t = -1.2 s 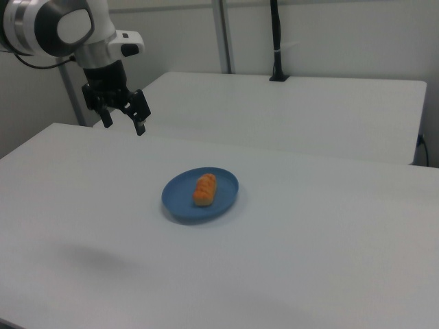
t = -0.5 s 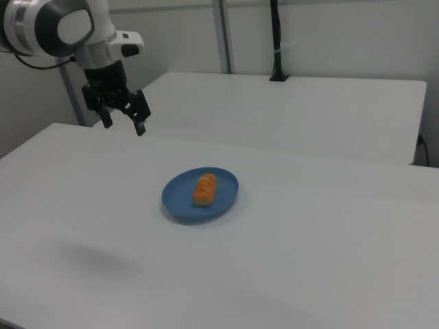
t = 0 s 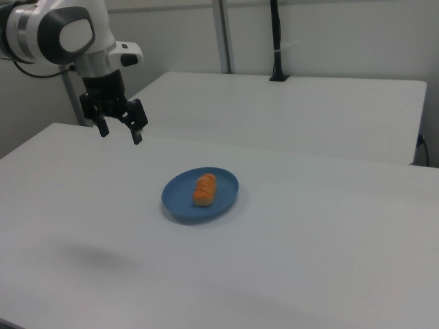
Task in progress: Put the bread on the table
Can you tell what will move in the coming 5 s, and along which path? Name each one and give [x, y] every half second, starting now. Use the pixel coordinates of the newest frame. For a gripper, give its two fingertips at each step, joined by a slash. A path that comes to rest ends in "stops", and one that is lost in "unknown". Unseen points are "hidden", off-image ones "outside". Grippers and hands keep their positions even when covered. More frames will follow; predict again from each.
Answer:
golden bread roll: [205, 190] [205, 190] [205, 190] [205, 190] [205, 190] [205, 190] [205, 190] [202, 186] [196, 179] [191, 171] [156, 166]
gripper: [138, 142]/[108, 136] [145, 167]/[116, 161] [180, 164]/[151, 162] [212, 160]/[184, 160] [219, 173]/[191, 174] [219, 186]/[192, 186] [216, 191]/[196, 191] [211, 192]/[201, 192] [211, 184]/[201, 184] [198, 172]/[187, 172] [164, 159]/[154, 159]

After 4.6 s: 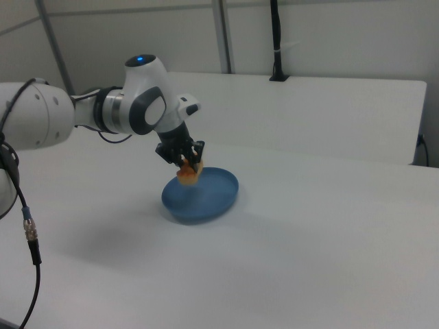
golden bread roll: [190, 170] [152, 165] [114, 161] [93, 160] [94, 164] [94, 168] stops
gripper: [195, 171]/[185, 171] [159, 157]/[150, 157] [111, 153]/[102, 153] [95, 167]/[87, 166] [100, 172]/[91, 170] [103, 170]/[80, 166] [96, 154]/[74, 150] [95, 135]/[72, 131] [85, 127]/[64, 118] [90, 136]/[69, 126] [117, 129]/[89, 122]

